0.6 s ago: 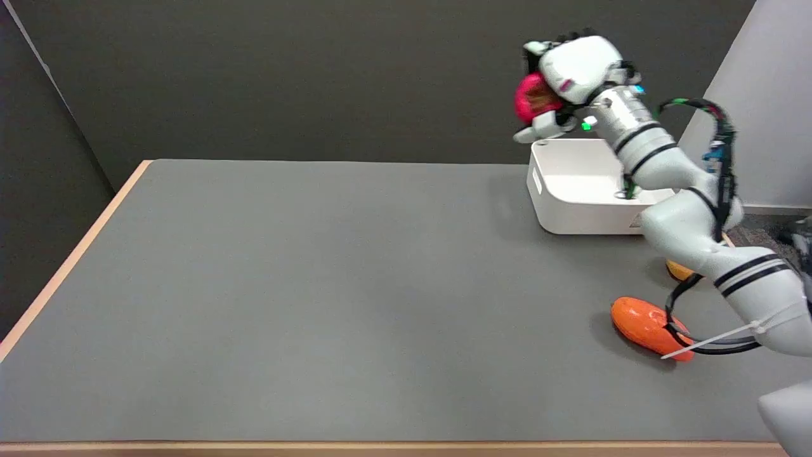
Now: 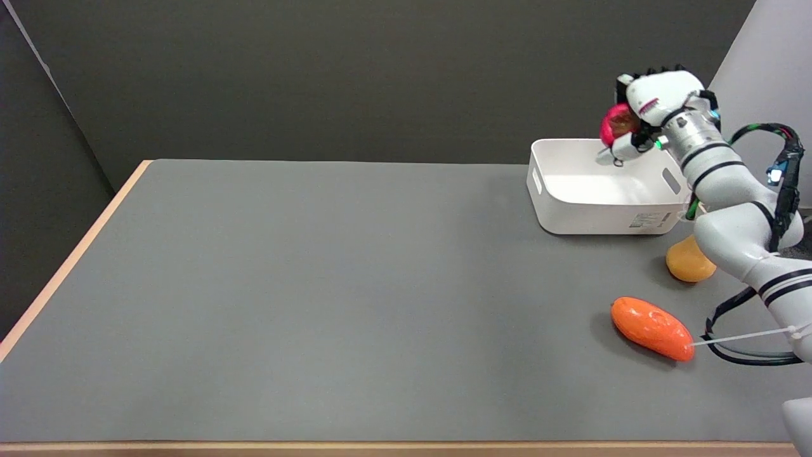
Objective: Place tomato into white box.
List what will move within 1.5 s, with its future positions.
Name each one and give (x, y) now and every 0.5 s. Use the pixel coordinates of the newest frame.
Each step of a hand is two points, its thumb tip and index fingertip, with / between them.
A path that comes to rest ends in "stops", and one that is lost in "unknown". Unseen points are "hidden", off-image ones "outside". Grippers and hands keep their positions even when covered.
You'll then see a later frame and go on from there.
red tomato: (623, 127) (616, 167) (630, 178) (642, 188)
white five-fingered robot hand: (599, 160)/(620, 100) (604, 157)/(626, 105) (598, 139)/(625, 94) (565, 104)/(585, 59)

